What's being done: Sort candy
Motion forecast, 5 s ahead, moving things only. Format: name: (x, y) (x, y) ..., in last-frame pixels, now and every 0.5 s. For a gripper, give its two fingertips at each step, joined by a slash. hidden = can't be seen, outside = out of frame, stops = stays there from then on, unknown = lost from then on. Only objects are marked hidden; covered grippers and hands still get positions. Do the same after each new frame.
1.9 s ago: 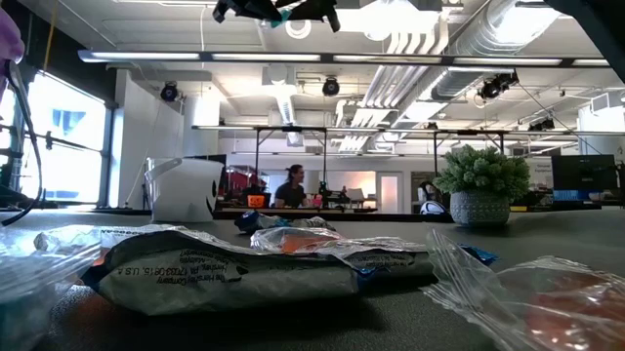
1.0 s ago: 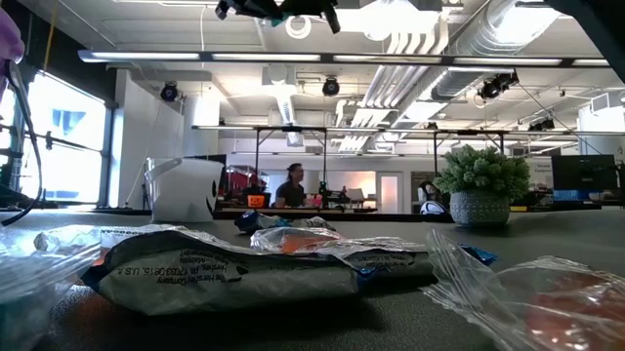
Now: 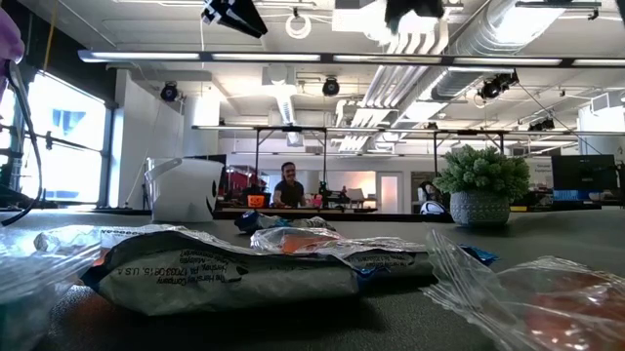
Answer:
green candy in clear wrapper: (184, 241) (184, 241) (184, 241) (184, 241) (184, 241) (184, 241) (184, 241) (184, 241) (192, 241) (201, 242) (212, 242)
left gripper: (267, 32)/(259, 37) (267, 32)/(259, 38) (267, 26)/(260, 30) (267, 19)/(261, 20) (267, 12)/(263, 10) (140, 55)/(148, 53) (157, 163)/(163, 159) (180, 188)/(206, 178) (165, 221)/(195, 215) (169, 230)/(199, 226) (249, 143)/(269, 140)

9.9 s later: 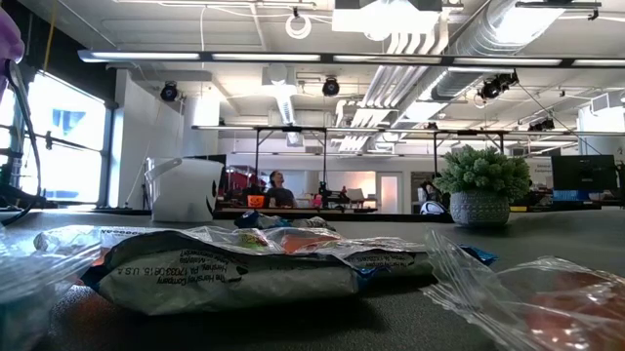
orange candy in clear wrapper: (298, 242) (298, 242) (298, 242) (298, 242) (296, 234) (328, 116) hidden hidden hidden hidden hidden
left gripper: outside outside outside (336, 226)/(330, 232) (317, 250)/(313, 247) (350, 122)/(345, 122) outside outside outside outside outside

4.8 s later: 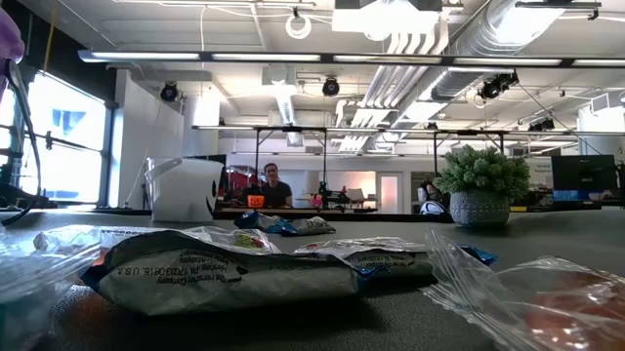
orange candy in clear wrapper: (545, 302) (545, 302) (545, 302) (545, 302) (545, 302) (545, 302) (545, 302) (545, 302) (545, 302) (543, 302) (530, 303)
right gripper: outside outside outside outside outside outside outside outside outside (606, 188)/(533, 215) (617, 298)/(535, 293)

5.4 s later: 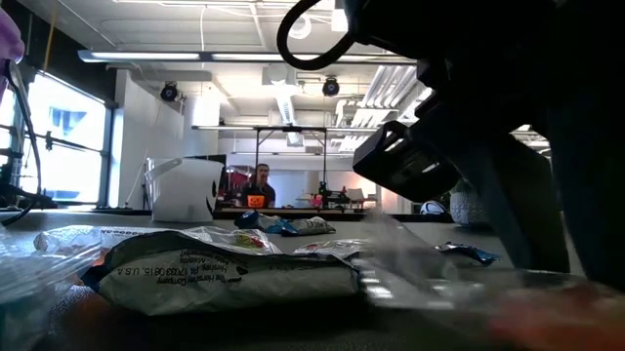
orange candy in clear wrapper: (508, 304) (481, 297) (454, 5) hidden hidden hidden hidden hidden hidden hidden hidden
right gripper: (617, 306)/(551, 300) (603, 277)/(578, 280) outside outside outside outside outside (372, 128)/(368, 131) (370, 224)/(363, 223) (373, 254)/(362, 250) (372, 247)/(365, 245)

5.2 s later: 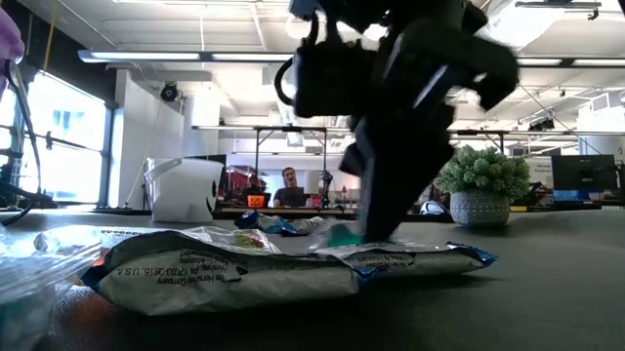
green candy in clear wrapper: (226, 243) (226, 243) (226, 243) (226, 243) (226, 243) (226, 243) (226, 243) (226, 243) (211, 241) (177, 228) (157, 213)
right gripper: (372, 245)/(366, 243) outside outside outside outside (342, 91)/(341, 94) (284, 168)/(280, 167) (258, 201)/(254, 198) (239, 227)/(236, 222) (211, 237)/(208, 232) (192, 215)/(188, 212)

